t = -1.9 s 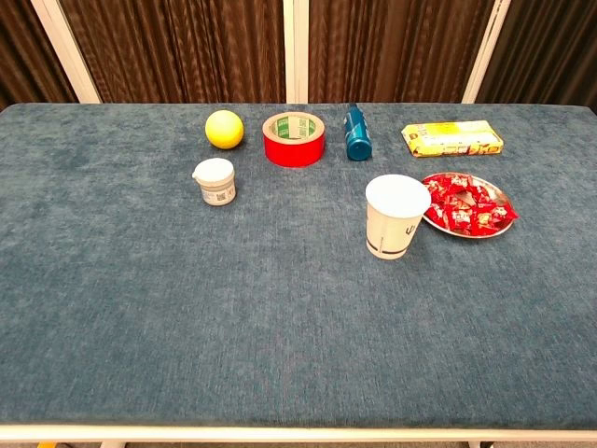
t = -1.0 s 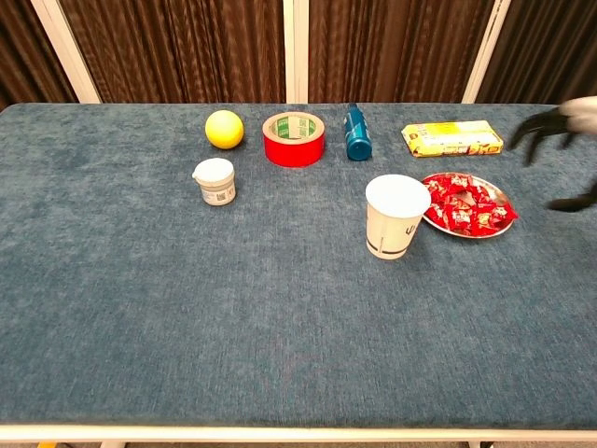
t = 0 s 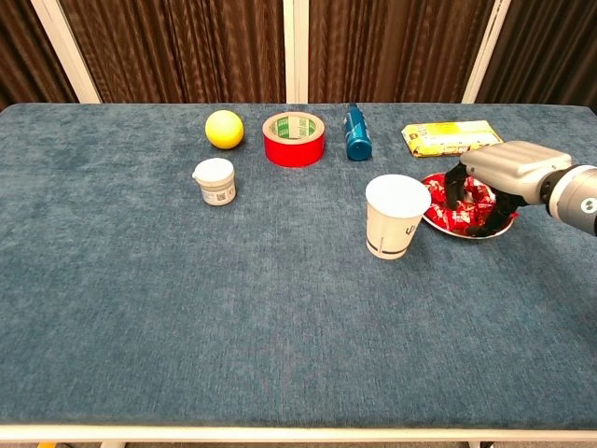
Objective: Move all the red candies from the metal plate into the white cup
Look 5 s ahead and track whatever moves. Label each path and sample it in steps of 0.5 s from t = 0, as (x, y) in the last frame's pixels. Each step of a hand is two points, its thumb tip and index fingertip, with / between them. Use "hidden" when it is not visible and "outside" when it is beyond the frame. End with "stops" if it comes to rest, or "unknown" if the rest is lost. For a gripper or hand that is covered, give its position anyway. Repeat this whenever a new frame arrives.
red wrapped candy: (459, 217) (460, 214) (467, 185) (444, 146) (399, 161) (382, 175) (395, 216) stops
right robot hand: (468, 231)/(452, 207) (460, 225)/(451, 203) (461, 196)/(456, 175) (440, 159)/(432, 136) (397, 175)/(387, 151) (384, 185)/(370, 162) (409, 190)/(381, 155) (479, 192)/(452, 153) (442, 206)/(418, 174) (438, 212)/(416, 181) (441, 215)/(425, 190)

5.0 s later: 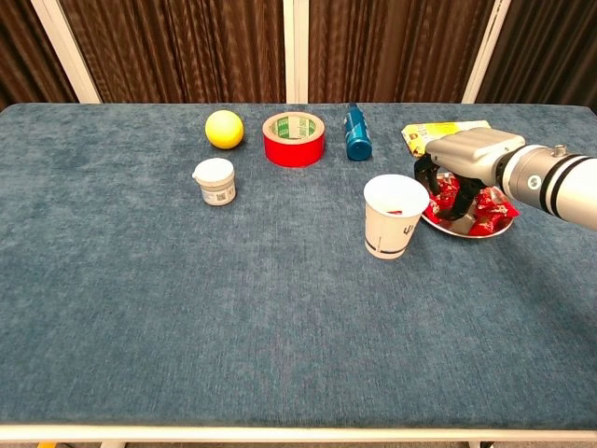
red wrapped candy: (432, 210) (438, 205) (433, 189) (418, 149) (395, 151) (386, 187) (389, 210) stops
red wrapped candy: (442, 198) (452, 200) (449, 191) (435, 157) (413, 160) hidden hidden hidden hidden hidden hidden
right robot hand: (441, 215)/(425, 190) (446, 211)/(437, 191) (442, 196)/(433, 175) (424, 159)/(414, 134) (401, 161)/(389, 136) (394, 171)/(380, 153) (444, 174)/(424, 150) (506, 199)/(482, 170) (502, 218)/(481, 194) (493, 224)/(475, 200) (490, 226)/(476, 204)

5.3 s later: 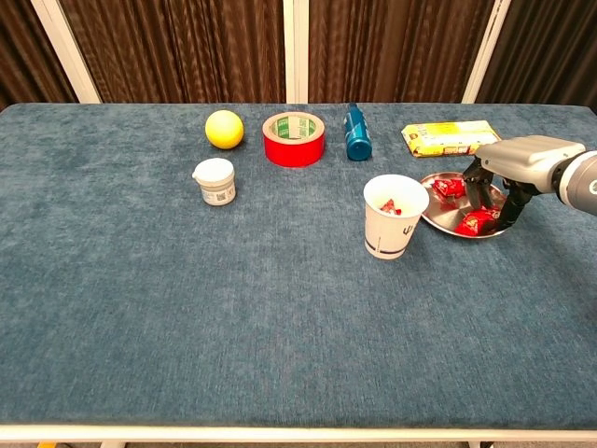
red wrapped candy: (487, 215) (482, 212) (474, 189) (443, 160) (401, 180) (391, 206) stops
red wrapped candy: (471, 223) (458, 219) (455, 217) (455, 217) (455, 217) (455, 217) (455, 217) (455, 217) (455, 217) (454, 211) (448, 178)
right robot hand: (485, 225)/(476, 206) (478, 219)/(478, 206) (472, 195)/(477, 182) (441, 166)/(446, 153) (404, 175)/(397, 155) (432, 189)/(406, 160) (474, 210)/(452, 181) (465, 226)/(451, 203) (462, 224)/(447, 204) (461, 219)/(449, 202) (453, 187)/(444, 169)

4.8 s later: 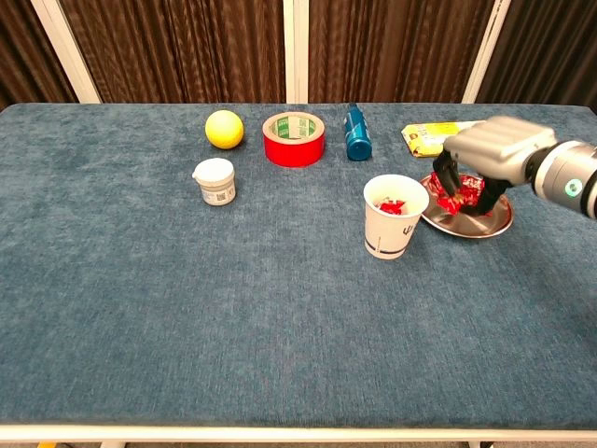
red wrapped candy: (454, 201) (439, 145) (394, 197) (389, 195) stops
red wrapped candy: (480, 203) (480, 203) (480, 203) (480, 203) (480, 203) (472, 205) (458, 206) (457, 207) (459, 207) stops
right robot hand: (461, 209)/(451, 193) (442, 154)/(433, 133) (413, 189)/(388, 166) (462, 173)/(430, 122) (498, 206)/(475, 175) (494, 221)/(466, 188) (475, 219)/(451, 186) (458, 225)/(434, 191) (475, 223)/(453, 193) (469, 221)/(460, 199) (468, 221)/(459, 202)

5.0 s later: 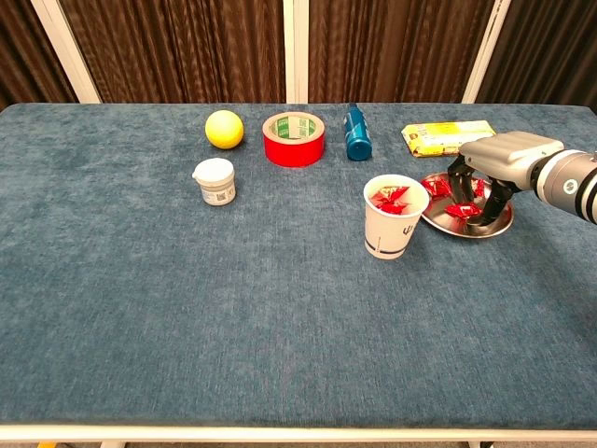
red wrapped candy: (463, 210) (459, 213) (453, 172) (421, 166) (400, 194) (398, 209) stops
right robot hand: (468, 221)/(459, 202) (463, 222)/(456, 204) (454, 181)/(448, 162) (424, 176)/(415, 157) (412, 184)/(391, 163) (460, 180)/(435, 152) (493, 195)/(466, 169) (474, 214)/(454, 188) (489, 205)/(463, 184) (476, 209)/(458, 187) (470, 211)/(458, 191)

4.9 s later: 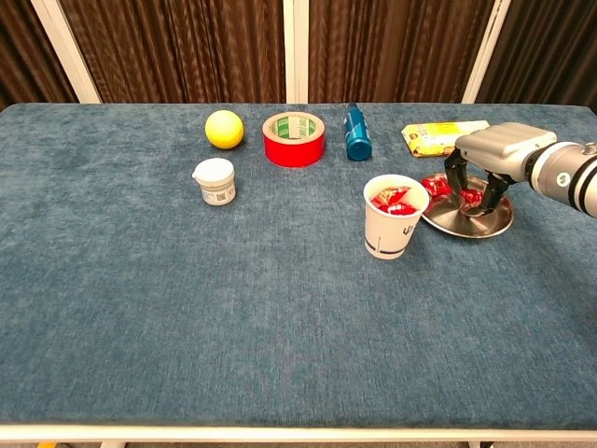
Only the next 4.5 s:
red wrapped candy: (471, 197) (478, 199) (476, 206) (461, 210) (460, 212) (460, 215) (465, 192) (417, 149) (390, 196) (386, 191)
right robot hand: (469, 212)/(456, 192) (476, 208)/(467, 188) (485, 220)/(470, 199) (474, 217)/(461, 196) (465, 222)/(456, 203) (461, 223)/(455, 208) (465, 199)/(470, 189) (419, 153)/(424, 141) (393, 189)/(398, 181) (525, 132)/(511, 56)

